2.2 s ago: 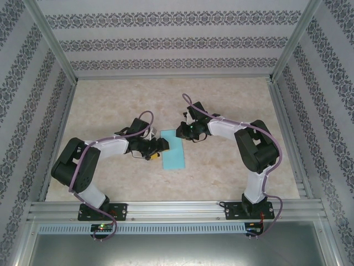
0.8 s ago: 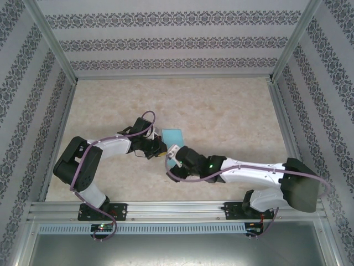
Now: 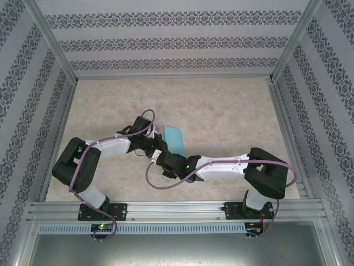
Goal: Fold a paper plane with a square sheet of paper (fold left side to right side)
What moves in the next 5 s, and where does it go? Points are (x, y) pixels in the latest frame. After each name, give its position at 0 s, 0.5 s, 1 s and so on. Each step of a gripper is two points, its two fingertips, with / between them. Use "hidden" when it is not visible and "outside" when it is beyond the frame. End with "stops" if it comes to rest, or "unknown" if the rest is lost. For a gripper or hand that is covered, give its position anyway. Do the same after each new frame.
robot's left gripper: (169, 151)/(169, 151) (167, 151)/(169, 150) (159, 139)/(161, 138) (174, 136)/(175, 136) (176, 141)/(176, 141) stops
robot's right gripper: (167, 164)/(169, 161) (169, 163)/(169, 163) (170, 164)/(170, 164) (169, 163)/(169, 163) (172, 159)/(172, 159) (178, 153)/(178, 153) (180, 152)/(180, 152) stops

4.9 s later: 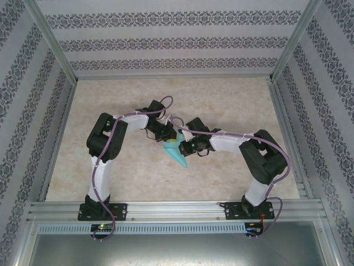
robot's left gripper: (176, 141)/(177, 141) (176, 141)/(177, 141) (176, 141)/(177, 141) (177, 141)/(177, 141) (175, 140)/(177, 139) (166, 127)/(167, 127) (171, 147)/(172, 146) (175, 152)/(176, 152) (174, 153)/(174, 153) (172, 155)/(173, 155) (172, 156)/(173, 155)
robot's right gripper: (181, 151)/(181, 151) (181, 151)/(181, 151) (181, 150)/(181, 150) (182, 152)/(182, 152) (181, 152)/(181, 152) (180, 152)/(180, 152) (180, 152)/(180, 152) (180, 152)/(180, 152) (180, 153)/(180, 153) (180, 152)/(180, 152) (183, 137)/(187, 136)

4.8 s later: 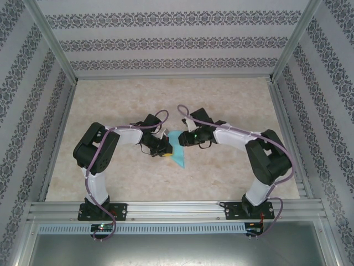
robot's left gripper: (172, 156)/(173, 155) (172, 156)/(173, 155) (172, 156)/(173, 155) (172, 156)/(173, 155) (172, 156)/(173, 155) (172, 156)/(173, 155) (172, 155)/(173, 155) (177, 151)/(177, 151) (178, 158)/(179, 158) (176, 162)/(176, 162) (176, 160)/(176, 160)
robot's right gripper: (180, 142)/(184, 142) (176, 156)/(179, 156) (174, 163)/(177, 164) (176, 165)/(179, 165) (182, 170)/(183, 170) (182, 165)/(182, 165) stops

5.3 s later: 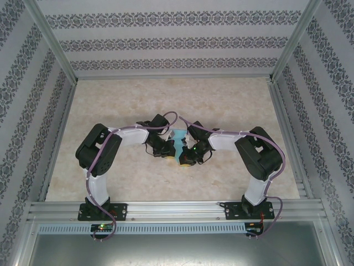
robot's left gripper: (174, 157)/(174, 157) (169, 151)/(170, 151) (165, 149)/(165, 149) (155, 140)/(158, 139) (164, 150)/(169, 147) (168, 147)/(173, 145) (172, 142)/(176, 139) (173, 140)/(176, 138) (171, 140)/(175, 138) (162, 135)/(167, 131) (156, 144)/(162, 140)
robot's right gripper: (181, 166)/(181, 166) (181, 165)/(181, 165) (182, 164)/(182, 164) (184, 155)/(189, 154) (180, 154)/(187, 152) (175, 159)/(184, 154) (175, 158)/(183, 152) (177, 158)/(184, 153) (181, 157)/(184, 156) stops

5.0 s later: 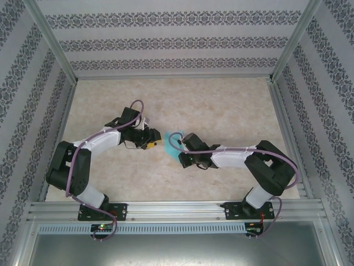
robot's left gripper: (156, 144)/(162, 141) (166, 151)/(170, 148) (170, 148)/(175, 145) stops
robot's right gripper: (181, 158)/(182, 158) (180, 158)/(180, 158) (179, 158)/(180, 158) (179, 159)/(180, 158) (180, 156)/(183, 155) (182, 150)/(187, 150) (177, 155)/(181, 155) (178, 156)/(178, 156) (178, 156)/(178, 156) (177, 155)/(179, 155) (180, 148)/(184, 149)

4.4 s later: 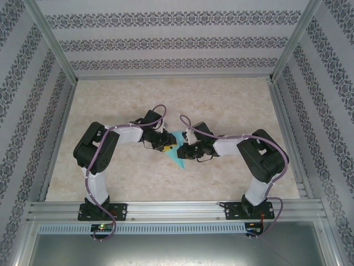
robot's left gripper: (172, 148)/(176, 146) (172, 149)/(176, 146) (172, 148)/(176, 146) (172, 148)/(176, 146) (172, 149)/(176, 146) (172, 149)/(176, 146) (172, 149)/(176, 146) (172, 149)/(176, 146) (172, 149)/(176, 146) (172, 148)/(176, 146) (173, 137)/(177, 135)
robot's right gripper: (177, 156)/(178, 156) (178, 151)/(182, 152) (179, 144)/(183, 146) (178, 145)/(180, 146) (180, 147)/(180, 147) stops

